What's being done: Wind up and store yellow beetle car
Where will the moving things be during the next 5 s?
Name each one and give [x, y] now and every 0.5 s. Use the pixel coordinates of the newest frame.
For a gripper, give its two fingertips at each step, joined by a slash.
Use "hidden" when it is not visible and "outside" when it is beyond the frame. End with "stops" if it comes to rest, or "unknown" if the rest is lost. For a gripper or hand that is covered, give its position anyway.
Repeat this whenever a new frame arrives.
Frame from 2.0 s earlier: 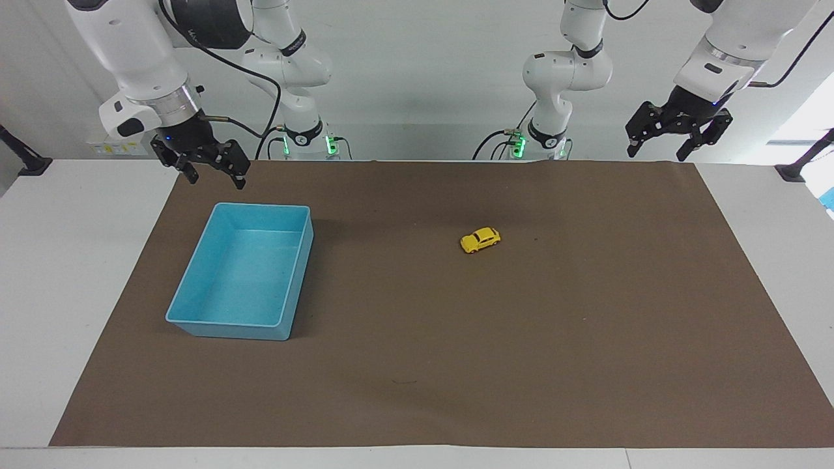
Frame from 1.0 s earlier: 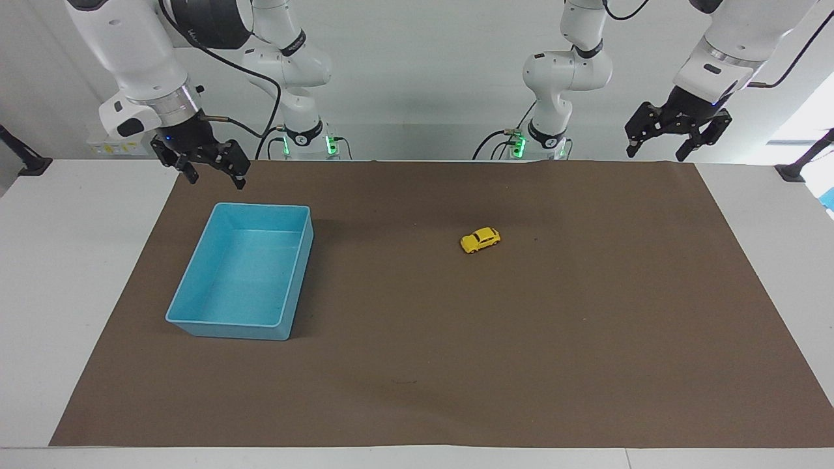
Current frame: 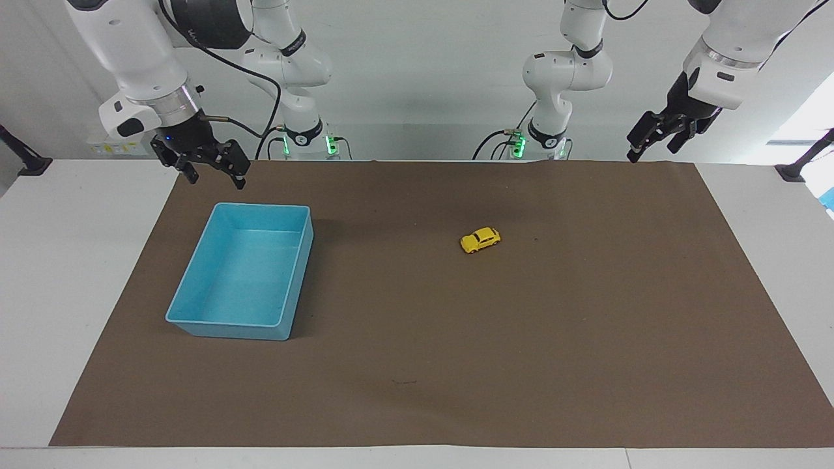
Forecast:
robot's left gripper: [635, 158]/[672, 149] [639, 162]/[663, 141] [641, 168]/[644, 138] [615, 185]/[606, 151] [598, 208]/[577, 176] [572, 222]/[547, 194] [522, 238]/[501, 211] [492, 253]/[474, 228] [488, 252]/[475, 232] [485, 250]/[477, 238] [494, 247]/[487, 235]

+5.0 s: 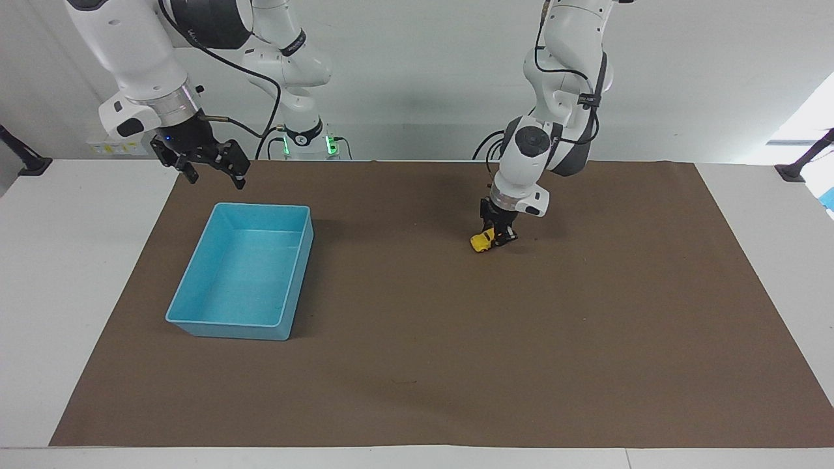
yellow toy beetle car: [489, 238] [507, 237] [515, 236] [509, 239] [439, 258] [325, 291] stops
robot's left gripper: [494, 247]/[486, 235] [512, 246]/[504, 234] [522, 245]/[514, 233] [545, 253]/[526, 226] [554, 254]/[533, 226] [567, 256]/[543, 228] [586, 254]/[559, 225] [599, 248]/[577, 217] [606, 240]/[594, 209] [623, 232]/[628, 207] [627, 227]/[655, 213]
robot's right gripper: [196, 180]/[240, 185] [196, 180]/[240, 185] [196, 180]/[240, 185] [196, 180]/[240, 185] [196, 180]/[239, 185] [194, 180]/[238, 185] [197, 177]/[240, 183] [206, 182]/[248, 188] [244, 200]/[277, 215] [262, 216]/[287, 239] [289, 232]/[303, 260]

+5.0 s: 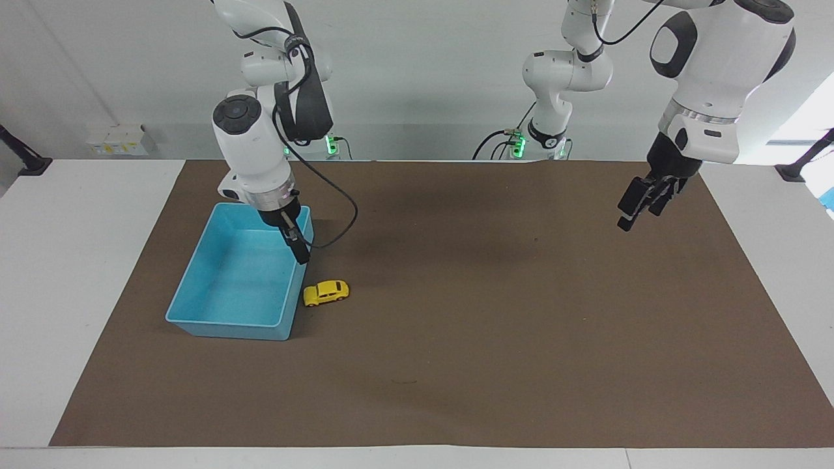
yellow toy beetle car: [326, 292] [326, 292] [326, 292] [326, 292] [326, 292] [340, 286] [342, 272] [327, 255] [293, 253] [260, 251] [238, 252]
robot's left gripper: [625, 227]/[653, 212] [636, 211]/[678, 208] [625, 175]/[669, 176] [627, 152]/[671, 153] [628, 152]/[672, 153] stops
robot's right gripper: [288, 232]/[303, 260] [316, 251]/[324, 281] [333, 271]/[340, 301] [327, 274]/[333, 304] [324, 282]/[327, 302] [340, 279]/[344, 293] [341, 265]/[345, 279] [328, 245]/[335, 259] [292, 243]/[305, 254] [254, 240]/[272, 246] [232, 243]/[251, 245]

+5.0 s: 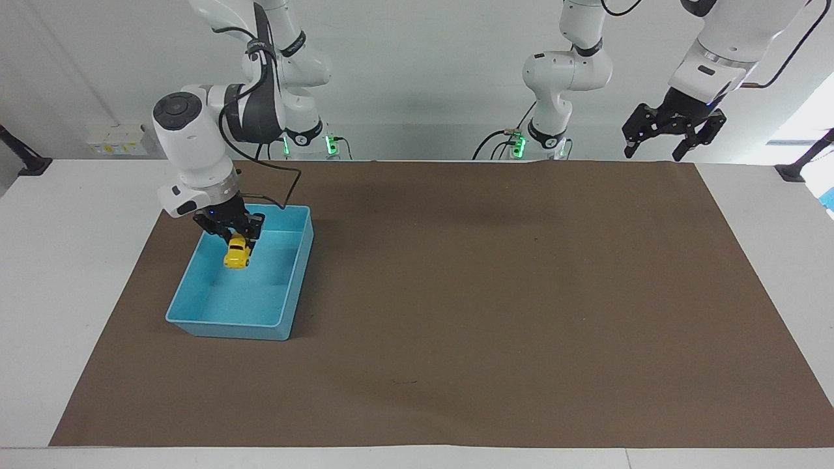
yellow toy beetle car: [237, 251] [248, 259] [253, 263] [261, 267] stops
robot's right gripper: [232, 243]/[251, 245] [241, 254]/[259, 255] [247, 258]/[264, 259] [252, 261]/[272, 262] [240, 255]/[275, 257] [222, 242]/[260, 245] [204, 219]/[245, 223] [186, 185]/[231, 190] [183, 176]/[228, 182] stops

